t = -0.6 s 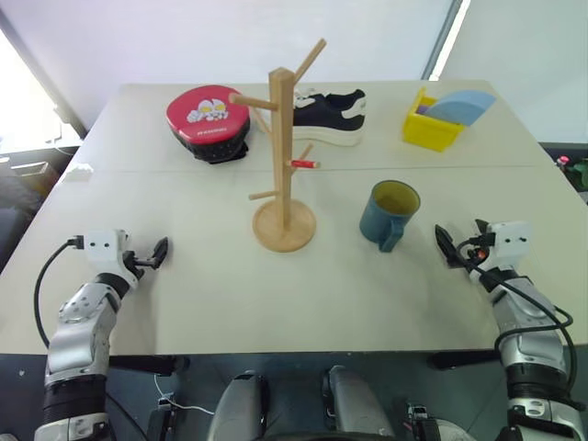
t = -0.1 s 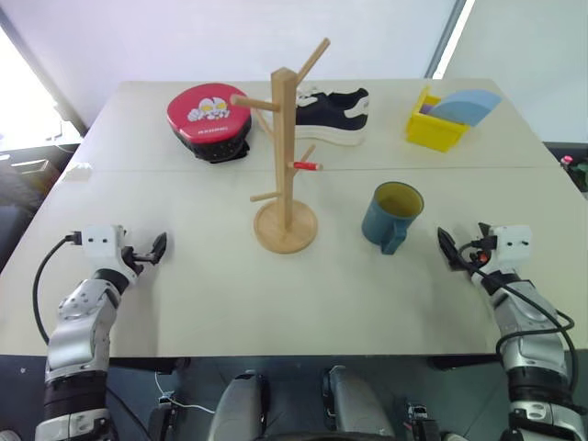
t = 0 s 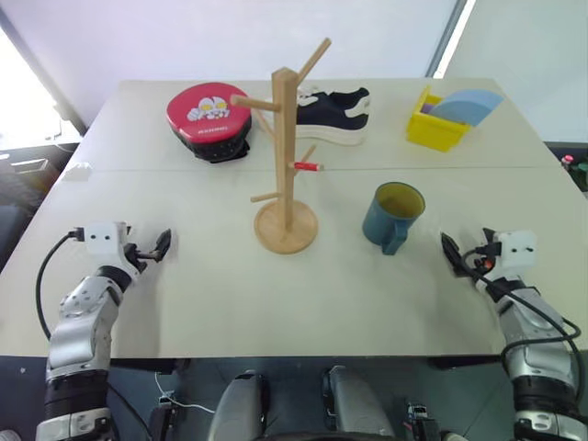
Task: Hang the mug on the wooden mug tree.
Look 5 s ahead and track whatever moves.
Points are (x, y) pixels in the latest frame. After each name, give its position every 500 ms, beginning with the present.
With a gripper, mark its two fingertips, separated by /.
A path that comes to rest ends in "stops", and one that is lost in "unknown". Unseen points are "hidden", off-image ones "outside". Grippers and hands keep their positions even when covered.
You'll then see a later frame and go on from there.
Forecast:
blue mug with yellow interior: (391, 216) (395, 215) (398, 215) (404, 214) (404, 214) (404, 214) (396, 213) (356, 207) (316, 201) (301, 194) (288, 194)
left gripper: (170, 229)/(130, 226) (234, 266)/(206, 244) (299, 304)/(281, 263) (301, 305)/(284, 263) (304, 303)/(287, 261) (308, 305)/(291, 262) (304, 302)/(287, 259) (282, 285)/(262, 247) (259, 269)/(237, 235) (249, 250)/(226, 215) (241, 235)/(217, 199)
right gripper: (441, 232)/(483, 228) (413, 238)/(437, 235) (386, 244)/(391, 242) (413, 241)/(418, 239) (412, 256)/(444, 248) (414, 240)/(446, 235) (409, 223)/(440, 219) (374, 198)/(391, 192) (338, 173)/(343, 165) (321, 166)/(325, 158) (302, 166)/(306, 159)

